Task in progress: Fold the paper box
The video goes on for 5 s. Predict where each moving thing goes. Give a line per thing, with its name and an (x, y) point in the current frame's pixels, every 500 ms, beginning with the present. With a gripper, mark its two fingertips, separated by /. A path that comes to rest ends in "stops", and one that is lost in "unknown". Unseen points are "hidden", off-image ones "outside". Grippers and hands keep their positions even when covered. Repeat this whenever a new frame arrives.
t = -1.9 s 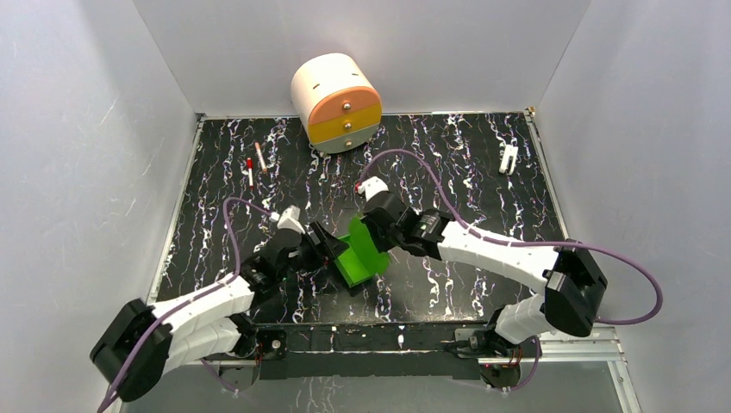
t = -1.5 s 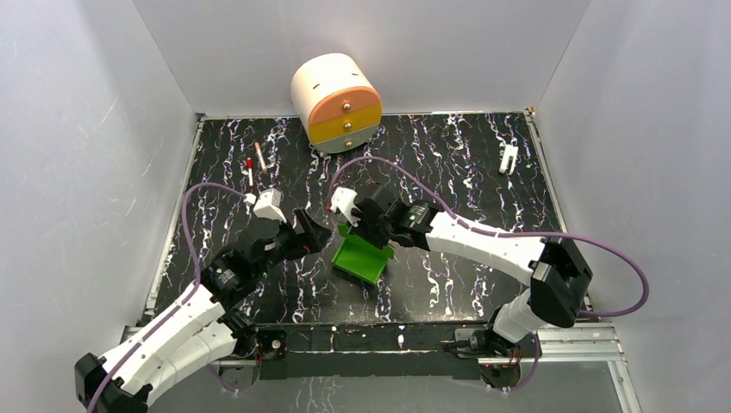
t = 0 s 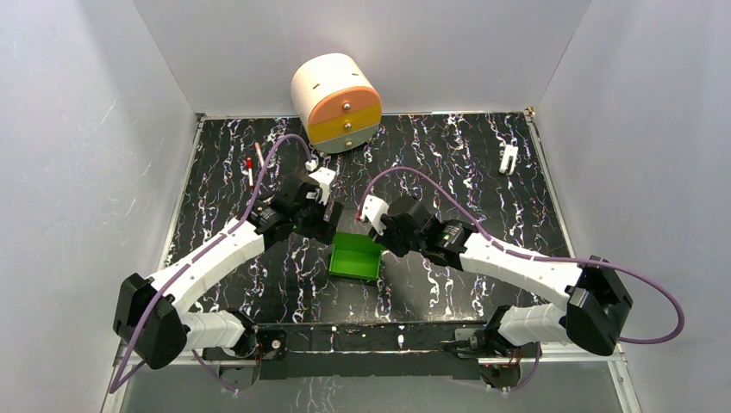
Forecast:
green paper box: (355, 258) (355, 258) (355, 258) (355, 258) (355, 257) (356, 255) (357, 253) (357, 253) (356, 253) (358, 249) (362, 242)
robot's left gripper: (306, 221)/(334, 232) (315, 225)/(334, 234) (318, 229)/(334, 237) (319, 230)/(334, 238) (318, 230)/(333, 237) (316, 232)/(330, 240) (318, 229)/(327, 238) (328, 226)/(335, 236) (330, 234)/(332, 236) (330, 232)/(331, 233) (335, 227)/(337, 228)
robot's right gripper: (383, 241)/(387, 235) (381, 239)/(383, 235) (385, 247)/(387, 243) (383, 244)/(384, 242) (383, 241)/(383, 241) (384, 241)/(384, 241) (386, 238)/(386, 238) (385, 238)/(385, 238) (385, 238)/(385, 238) (382, 234)/(382, 234) (388, 224)/(388, 224)

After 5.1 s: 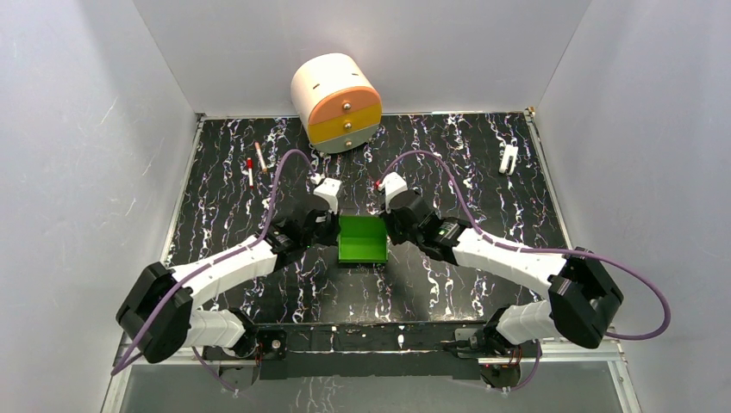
robot's left gripper: (337, 227)/(339, 227) (340, 222)/(342, 223) (340, 226)/(341, 226) (339, 230)/(341, 230) (338, 236)/(340, 236) (332, 238)/(334, 237) (322, 239)/(336, 238) (308, 226)/(333, 215) (321, 230)/(339, 215) (332, 231)/(346, 216) (338, 231)/(350, 218)
robot's right gripper: (389, 225)/(389, 225) (389, 224)/(389, 224) (388, 224)/(388, 224) (388, 226)/(388, 226) (386, 233)/(386, 233) (387, 240)/(402, 240) (384, 230)/(415, 220) (391, 201)/(418, 197) (372, 201)/(391, 202) (370, 209)/(385, 211) (369, 210)/(381, 212)

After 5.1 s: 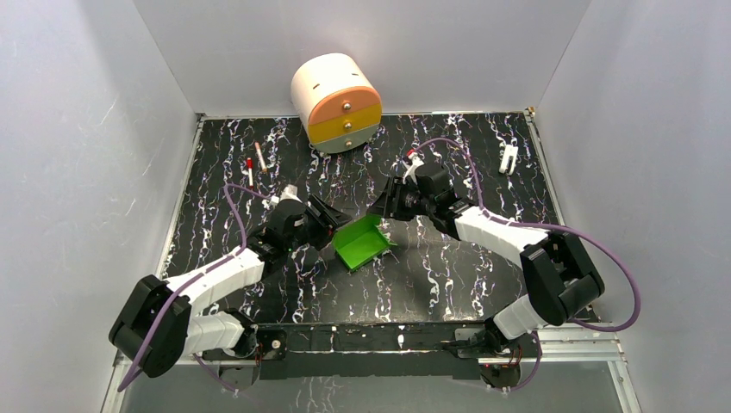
robot's left gripper: (339, 231)/(350, 217) (318, 228)/(335, 217) (309, 244)/(327, 242) (321, 234)/(337, 237) (329, 233)/(337, 236) (337, 230)/(339, 231) (339, 219)/(341, 219) (342, 219)/(344, 219) (343, 223)/(344, 223) (340, 229)/(342, 229) (342, 237)/(344, 236)
robot's right gripper: (368, 211)/(379, 213) (374, 211)/(392, 206) (384, 230)/(396, 215) (380, 225)/(387, 213) (379, 219)/(381, 216) (380, 213)/(380, 213) (383, 216)/(383, 216) (384, 215)/(384, 215) (385, 225)/(385, 225) (383, 237)/(383, 237) (386, 248)/(386, 248)

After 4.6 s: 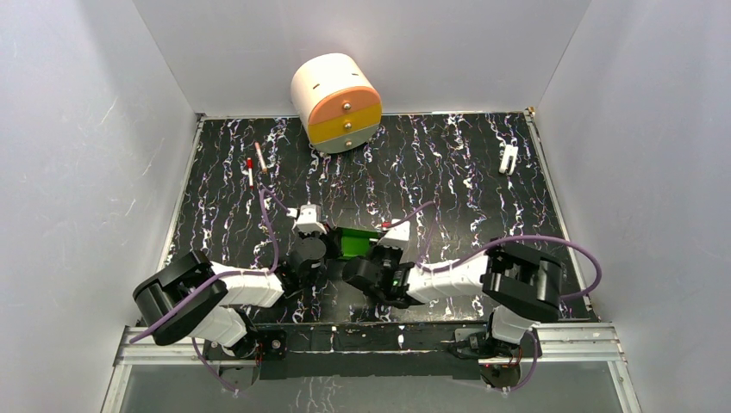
robot's right gripper: (382, 238)/(382, 238) (387, 251)/(388, 252) (385, 259)/(402, 262) (381, 265)/(411, 266) (384, 261)/(418, 260) (386, 254)/(421, 254) (400, 184)/(434, 200) (375, 121)/(402, 146) (374, 109)/(404, 118) (372, 192)/(397, 194) (375, 232)/(393, 236)

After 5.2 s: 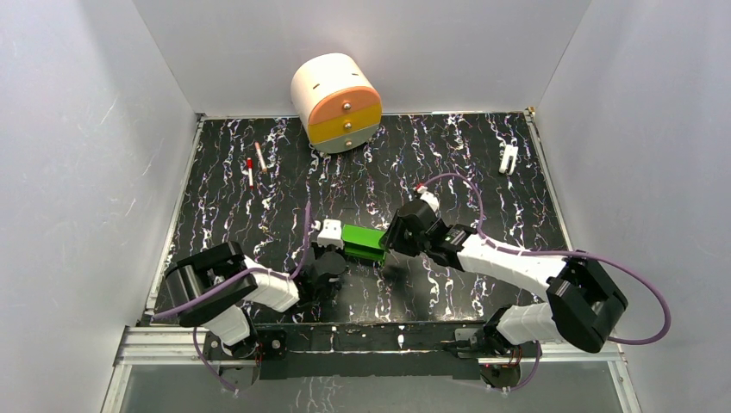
robot's left gripper: (339, 240)/(341, 240) (339, 240)/(342, 240) (332, 245)/(347, 247) (314, 239)/(336, 239) (331, 217)/(341, 216) (343, 226)/(349, 226) (341, 229)/(345, 229) (335, 228)/(343, 228) (325, 236)/(338, 235) (336, 231)/(342, 231) (337, 231)/(343, 231)

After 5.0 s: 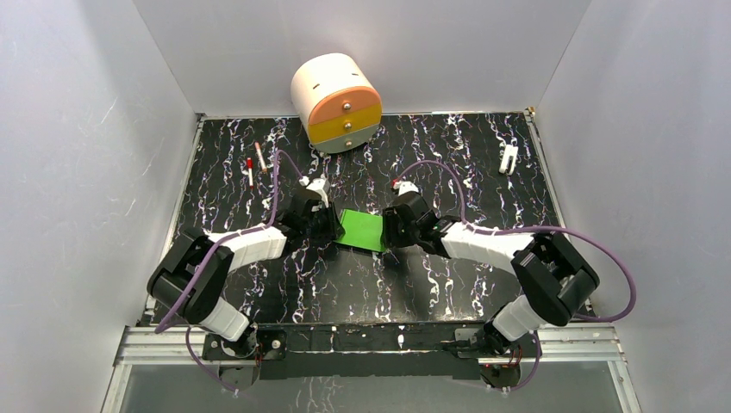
robot's left gripper: (337, 232)/(343, 231) (337, 232)/(343, 232) (342, 228)/(348, 228) (344, 227)/(349, 227) (343, 225)/(349, 225) (332, 232)/(345, 231) (324, 222)/(341, 219) (331, 212)/(345, 208) (333, 210)/(346, 208) (334, 213)/(347, 210) (324, 197)/(341, 194)
robot's right gripper: (382, 239)/(395, 237) (374, 247)/(386, 230) (365, 242)/(372, 221) (367, 232)/(371, 220) (366, 229)/(368, 220) (366, 240)/(374, 221) (371, 244)/(381, 216) (370, 247)/(372, 222) (368, 237)/(366, 221) (366, 229)/(366, 229) (359, 227)/(359, 227)

